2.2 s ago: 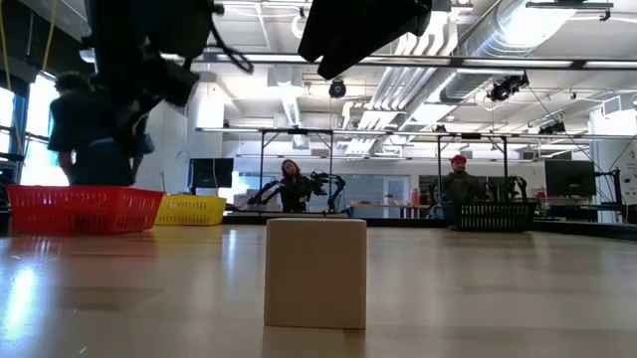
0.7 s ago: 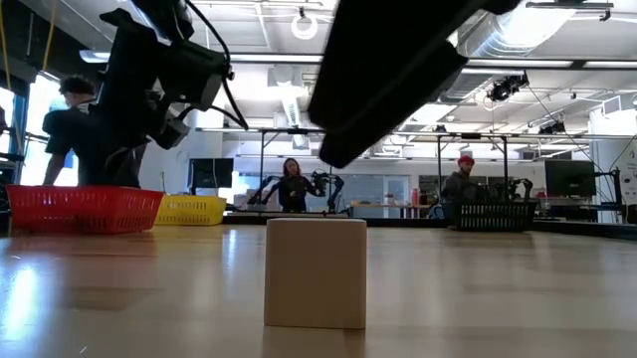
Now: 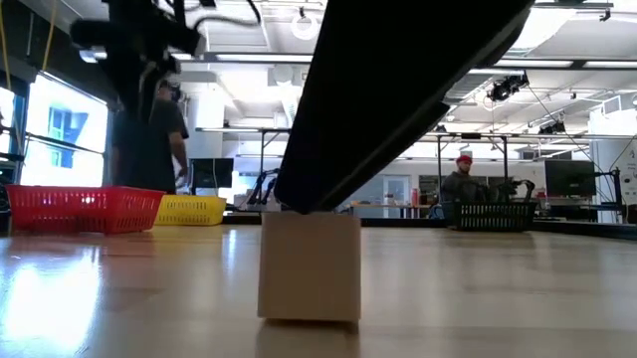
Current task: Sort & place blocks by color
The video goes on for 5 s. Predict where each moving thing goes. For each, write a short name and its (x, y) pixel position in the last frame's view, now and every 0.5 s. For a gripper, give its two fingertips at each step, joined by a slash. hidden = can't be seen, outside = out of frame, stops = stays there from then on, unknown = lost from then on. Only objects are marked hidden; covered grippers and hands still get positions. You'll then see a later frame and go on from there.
natural wooden cube: (310, 266) (301, 272) (301, 272) (298, 264) (258, 157) (235, 62) (233, 44) (227, 49) (224, 48) (217, 42) (213, 38)
robot's left gripper: (146, 119)/(137, 119) (141, 83)/(133, 79) (139, 79)/(132, 75) (140, 79)/(133, 75) (155, 72)/(145, 66) (186, 44)/(172, 34) (193, 36)/(178, 23) (204, 68)/(182, 52) (225, 53)/(198, 38) (226, 50)/(201, 35) (221, 45)/(204, 36)
robot's right gripper: (294, 212)/(308, 220) (279, 211)/(299, 217) (288, 253)/(308, 252) (285, 315)/(301, 305) (242, 184)/(262, 191) (221, 65)/(237, 76) (222, 52)/(234, 60) (218, 60)/(229, 67) (217, 62)/(227, 68) (204, 44)/(214, 52) (202, 42)/(212, 50)

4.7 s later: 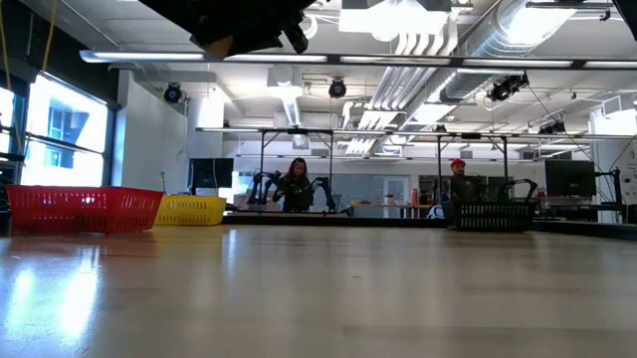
natural wooden cube: (213, 38) (213, 38) (213, 38) (215, 50) (211, 91) (211, 123) hidden hidden hidden hidden hidden
robot's left gripper: (225, 49)/(203, 35) (218, 43)/(205, 35) (218, 42)/(207, 35) (217, 51)/(207, 46) (214, 92)/(209, 92) (207, 114)/(207, 116) (205, 158)/(207, 160) (204, 180)/(207, 182) (209, 189)/(213, 192) (204, 189)/(211, 194) (218, 158)/(224, 161)
robot's right gripper: (202, 42)/(213, 50) (201, 42)/(212, 50) (199, 41)/(213, 52) (205, 52)/(228, 69) (266, 112)/(288, 122) (329, 138)/(348, 141) (418, 145)/(426, 141) (518, 133)/(507, 133) outside/(631, 110) outside outside

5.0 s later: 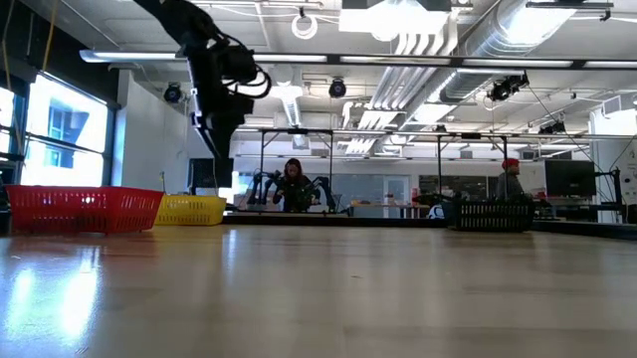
blue block: hidden hidden hidden hidden hidden hidden hidden (557, 145) (417, 76) (340, 21) (332, 2)
robot's left gripper: (218, 158)/(224, 161) (236, 149)/(241, 151) (235, 149)/(240, 152) (234, 150)/(238, 152) (234, 149)/(238, 152) (234, 149)/(239, 152) (252, 148)/(253, 144) (278, 125)/(268, 112) (286, 95)/(264, 76) (282, 72)/(253, 46) (322, 77)/(305, 62)
robot's right gripper: outside outside outside outside outside outside outside (536, 126)/(552, 141) (388, 57)/(400, 72) (327, 6)/(337, 23) outside

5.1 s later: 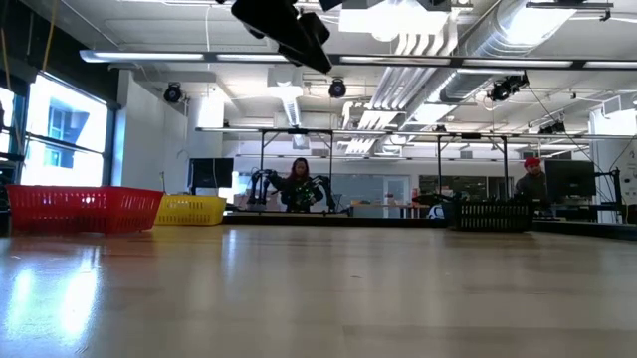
blue block: (333, 0) (329, 4) (324, 8) (289, 40) (254, 72) (191, 99) (134, 132) (81, 167) hidden hidden hidden
robot's left gripper: (327, 69)/(310, 53) (340, 46)/(322, 26) (354, 29)/(342, 9) (345, 35)/(338, 25) (273, 90)/(263, 85) (187, 109)/(180, 107) (121, 147)/(115, 145) (75, 174)/(66, 173) (84, 184)/(72, 183) (89, 183)/(75, 181) (140, 160)/(126, 155)
robot's right gripper: outside outside/(346, 7) (339, 7)/(346, 17) (336, 5)/(345, 18) (364, 31)/(372, 57) (501, 119)/(493, 131) outside/(619, 138) outside outside outside outside

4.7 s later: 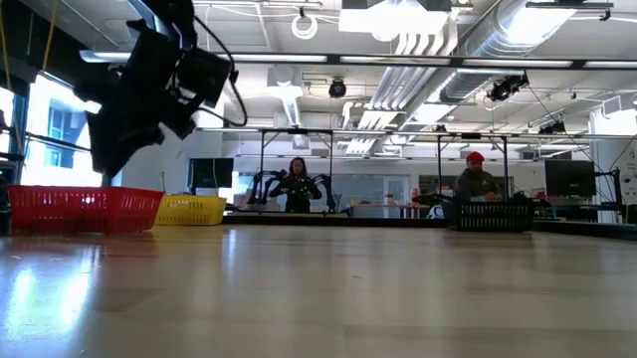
robot's left gripper: (108, 175)/(96, 172) (151, 155)/(135, 149) (149, 153)/(131, 148) (158, 154)/(140, 149) (159, 154)/(142, 149) (164, 155)/(148, 150) (165, 155)/(148, 150) (165, 155)/(148, 150) (178, 155)/(161, 151) (224, 149)/(210, 146) (285, 114)/(273, 105)
robot's right gripper: outside outside outside outside outside outside outside outside outside outside (546, 169)/(543, 168)

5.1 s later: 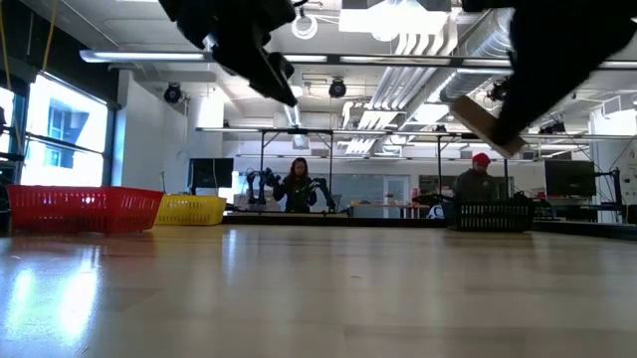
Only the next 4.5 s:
long flat wooden block: (487, 126) (383, 43) (340, 25) (335, 23) (276, 82) (227, 112) (196, 153) (180, 180) (176, 188) hidden
robot's left gripper: (294, 103)/(280, 92) (328, 53)/(314, 37) (340, 24)/(326, 4) (343, 15)/outside (302, 68)/(294, 63) (233, 101)/(231, 102) (203, 145)/(204, 149) (185, 177)/(185, 182) (183, 184)/(183, 191) (229, 165)/(231, 164)
robot's right gripper: (503, 147)/(503, 147) (384, 60)/(391, 63) (337, 34)/(345, 38) (329, 28)/(338, 33) (321, 23)/(344, 37) (320, 31)/(344, 44) (319, 33)/(343, 46) stops

